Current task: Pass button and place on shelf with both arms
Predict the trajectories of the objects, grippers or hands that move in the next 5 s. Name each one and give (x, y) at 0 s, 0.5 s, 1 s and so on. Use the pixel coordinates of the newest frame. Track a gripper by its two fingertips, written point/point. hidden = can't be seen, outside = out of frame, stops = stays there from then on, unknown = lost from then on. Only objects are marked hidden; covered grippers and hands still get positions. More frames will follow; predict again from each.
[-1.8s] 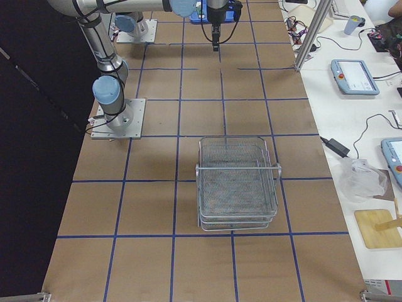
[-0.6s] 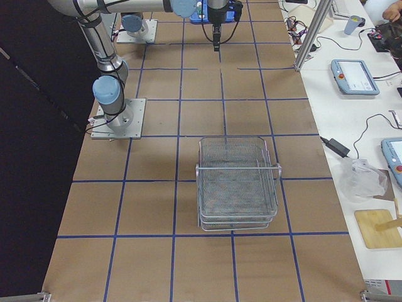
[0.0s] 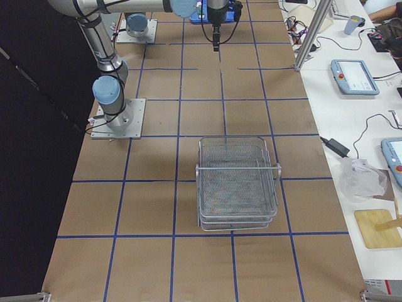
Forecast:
robot's left gripper: outside outside/(214, 3) (210, 4)/(211, 9) (209, 6)/(209, 12) (210, 9)/(209, 12) (220, 3)/(218, 5) (231, 4)/(227, 5) (233, 17)/(227, 17) (232, 26)/(225, 25) (232, 30)/(224, 29) (225, 31)/(217, 30)
robot's right gripper: (217, 38)/(216, 52) (217, 38)/(216, 51) (217, 38)/(216, 52) (217, 39)/(216, 52) (215, 40)/(215, 53) (216, 38)/(215, 51) (216, 38)/(216, 51) (218, 39)/(222, 54) (212, 45)/(226, 58) (203, 40)/(222, 46) (204, 36)/(224, 38)

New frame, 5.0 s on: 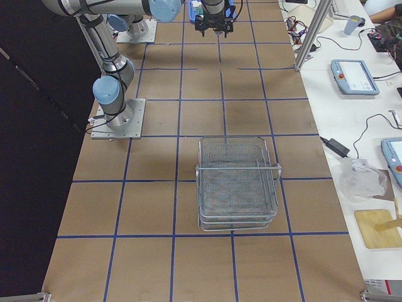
red push button: hidden hidden hidden (214, 18) (214, 16) (214, 15) (214, 14) (219, 26) (228, 48) (230, 102) (232, 149)
robot's left gripper: (224, 30)/(216, 30) (220, 29)/(212, 28) (220, 28)/(212, 27) (219, 26)/(211, 25) (218, 23)/(209, 23) (218, 21)/(206, 20) (221, 15)/(202, 14) (220, 7)/(202, 6) outside outside outside
robot's right gripper: (205, 36)/(225, 37) (205, 28)/(225, 29) (204, 22)/(224, 23) (204, 18)/(223, 20) (209, 20)/(219, 20) (210, 19)/(219, 19) (210, 18)/(219, 19) (212, 24)/(221, 24) (230, 70)/(239, 70) (231, 130)/(240, 132) (227, 151)/(236, 153)

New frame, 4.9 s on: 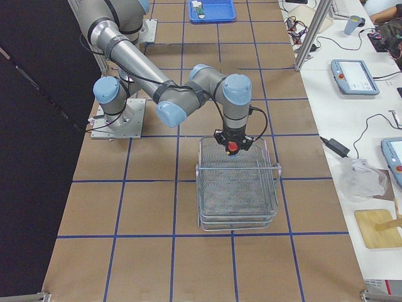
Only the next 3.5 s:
robot's right gripper: (227, 150)/(236, 153) (228, 151)/(237, 153) (224, 151)/(240, 155) (220, 131)/(238, 137) (219, 70)/(237, 79) (214, 34)/(225, 44) (218, 36)/(221, 48) (219, 39)/(219, 53)

